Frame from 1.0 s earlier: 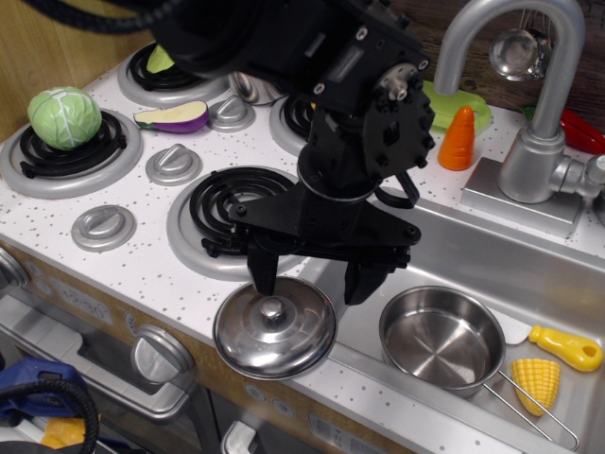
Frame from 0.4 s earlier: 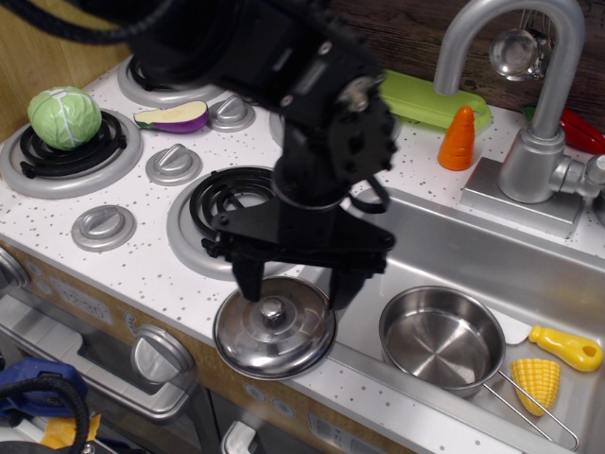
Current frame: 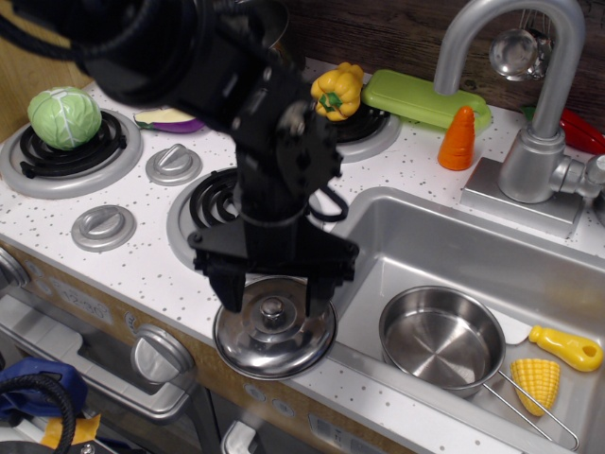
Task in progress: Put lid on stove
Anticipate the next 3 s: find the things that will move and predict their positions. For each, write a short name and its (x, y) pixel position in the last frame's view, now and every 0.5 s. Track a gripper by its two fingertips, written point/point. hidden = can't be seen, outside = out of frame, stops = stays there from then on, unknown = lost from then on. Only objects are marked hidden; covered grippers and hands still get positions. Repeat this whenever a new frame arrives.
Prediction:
round steel lid: (275, 327) (274, 328) (271, 329) (259, 326) (246, 290) (225, 221) (238, 205)
black robot gripper: (233, 312)/(314, 317) (230, 325)/(306, 330) (231, 323)/(290, 329) (239, 318)/(272, 322) (231, 287)/(262, 289) (207, 213)/(230, 218) (222, 198)/(243, 201)

